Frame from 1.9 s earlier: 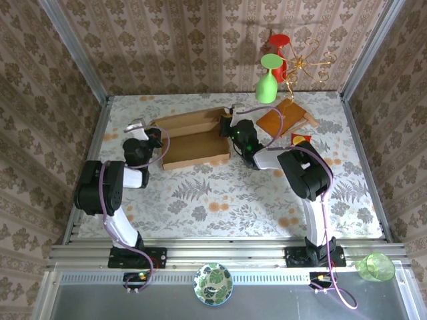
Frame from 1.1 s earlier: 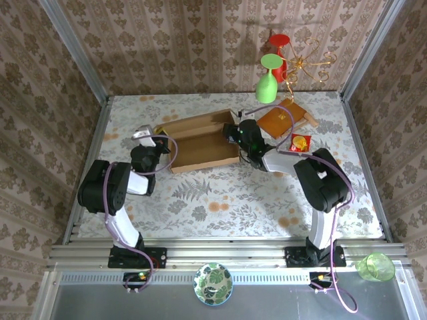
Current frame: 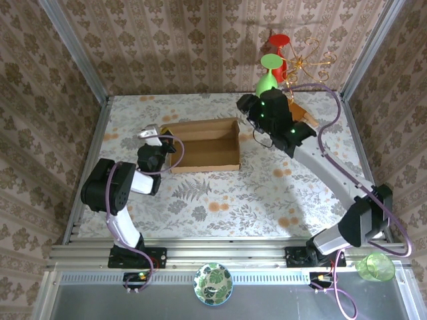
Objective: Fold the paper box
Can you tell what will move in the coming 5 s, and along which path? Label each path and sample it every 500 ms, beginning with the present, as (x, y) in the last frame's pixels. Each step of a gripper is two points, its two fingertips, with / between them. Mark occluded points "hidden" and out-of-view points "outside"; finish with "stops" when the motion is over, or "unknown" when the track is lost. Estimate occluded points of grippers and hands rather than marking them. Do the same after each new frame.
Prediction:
robot's left gripper: (168, 129)/(168, 129) (169, 129)/(169, 129) (168, 134)/(173, 133) (164, 143)/(169, 140) (139, 134)/(143, 128) (162, 131)/(164, 122) (168, 133)/(169, 128) (168, 133)/(169, 132) (166, 132)/(166, 131) stops
robot's right gripper: (241, 102)/(250, 113) (217, 117)/(220, 127) (220, 125)/(220, 125) (220, 125)/(220, 125) (219, 123)/(220, 124) (218, 123)/(218, 123) (217, 124)/(217, 124) (222, 120)/(225, 129) (245, 109)/(253, 121) (224, 111)/(232, 123) (223, 115)/(230, 126)

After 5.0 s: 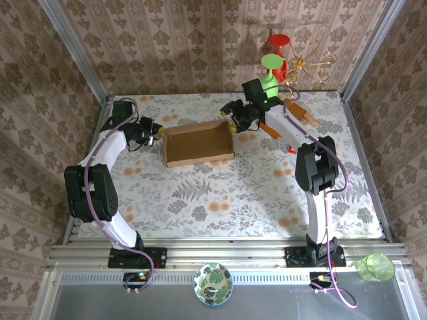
brown cardboard box: (198, 143) (198, 147) (198, 148) (198, 149) (199, 148) (203, 148) (212, 156) (215, 161) (215, 159) stops
robot's left gripper: (163, 132)/(163, 130) (162, 142)/(164, 138) (159, 158)/(165, 152) (160, 161)/(167, 156) (164, 157)/(167, 156) (170, 157)/(170, 157) (177, 164)/(177, 164) (179, 170)/(180, 170) (177, 170)/(178, 170) (170, 166)/(174, 163) (154, 155)/(159, 141)
robot's right gripper: (222, 114)/(230, 126) (231, 129)/(240, 139) (235, 136)/(245, 146) (232, 143)/(242, 152) (237, 136)/(247, 144) (234, 144)/(244, 152) (242, 141)/(253, 149) (244, 152)/(255, 161) (234, 151)/(243, 160) (231, 150)/(236, 157) (235, 146)/(239, 157)

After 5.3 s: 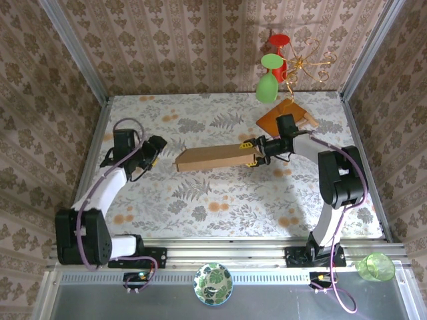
brown cardboard box: (217, 157) (219, 157) (220, 156) (222, 156) (223, 155) (222, 155) (223, 153) (223, 151) (225, 157) (227, 164) (226, 158)
robot's left gripper: (158, 156)/(166, 144) (176, 151)/(188, 169) (182, 151)/(188, 175) (190, 149)/(195, 167) (193, 151)/(197, 167) (193, 150)/(197, 165) (194, 153)/(197, 166) (193, 151)/(197, 164) (187, 150)/(195, 174) (194, 156)/(198, 179) (196, 155)/(200, 171)
robot's right gripper: (240, 149)/(243, 161) (244, 148)/(247, 160) (244, 148)/(247, 160) (245, 147)/(248, 159) (245, 145)/(248, 159) (249, 144)/(254, 161) (257, 137)/(261, 153) (249, 140)/(252, 152) (252, 148)/(256, 160) (255, 153)/(258, 164) (254, 148)/(257, 159)

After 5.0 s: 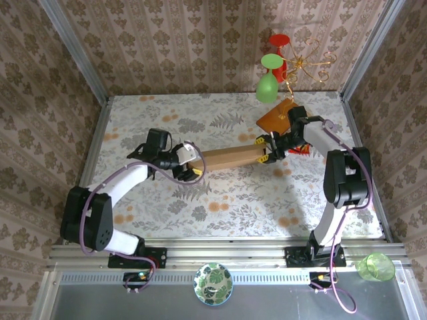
brown cardboard box: (226, 158) (224, 154) (223, 153) (223, 153) (223, 153) (224, 152) (224, 150) (225, 149) (224, 152) stops
robot's left gripper: (196, 155)/(201, 172) (195, 150)/(200, 162) (195, 150)/(199, 161) (194, 151)/(198, 162) (194, 152)/(198, 163) (194, 149)/(198, 161) (194, 148)/(198, 160) (194, 148)/(198, 160) (194, 148)/(198, 160) (195, 148)/(199, 160) (188, 138)/(197, 151)
robot's right gripper: (254, 148)/(257, 159) (253, 137)/(256, 153) (268, 121)/(274, 137) (275, 128)/(285, 130) (260, 132)/(267, 128) (262, 132)/(265, 130) (262, 129)/(262, 129) (262, 130)/(262, 130) (262, 134)/(262, 134) (262, 138)/(262, 137) (262, 139)/(263, 139)

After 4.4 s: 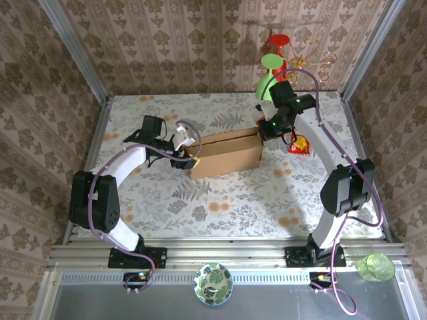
robot's left gripper: (195, 148)/(199, 160) (193, 144)/(199, 156) (177, 134)/(188, 140) (181, 148)/(190, 152) (181, 152)/(189, 155) (186, 150)/(188, 150) (189, 153)/(189, 153) (190, 155)/(191, 155) (193, 156)/(193, 156) stops
robot's right gripper: (262, 136)/(262, 136) (262, 139)/(263, 139) (263, 138)/(263, 137) (262, 137)/(262, 136) (261, 136)/(262, 136) (262, 136)/(262, 136) (261, 136)/(262, 136) (262, 136)/(262, 136) (264, 136)/(264, 136) (261, 136)/(269, 136) (255, 130)/(265, 146)

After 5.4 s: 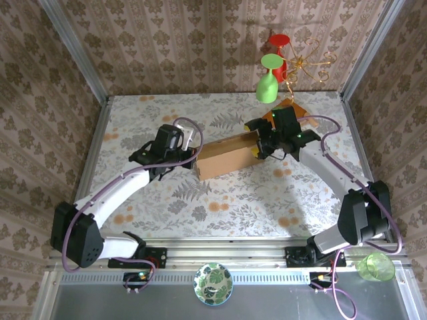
brown cardboard box: (232, 155) (231, 156) (231, 156) (232, 156) (233, 155) (236, 156) (239, 168) (242, 178) stops
robot's left gripper: (195, 154)/(195, 155) (188, 157)/(198, 159) (183, 148)/(190, 143) (193, 156)/(198, 153) (196, 156)/(198, 154) (196, 156)/(198, 154) (203, 165)/(207, 165) (199, 178)/(206, 178) (150, 155)/(171, 147) (129, 161)/(153, 162) (128, 154)/(150, 154)
robot's right gripper: (246, 129)/(252, 148) (247, 137)/(250, 149) (247, 138)/(249, 149) (247, 140)/(249, 150) (258, 136)/(263, 150) (265, 138)/(268, 147) (274, 154)/(279, 164) (282, 175)/(288, 187) (288, 151)/(307, 167) (299, 162)/(323, 167) (294, 152)/(317, 156)

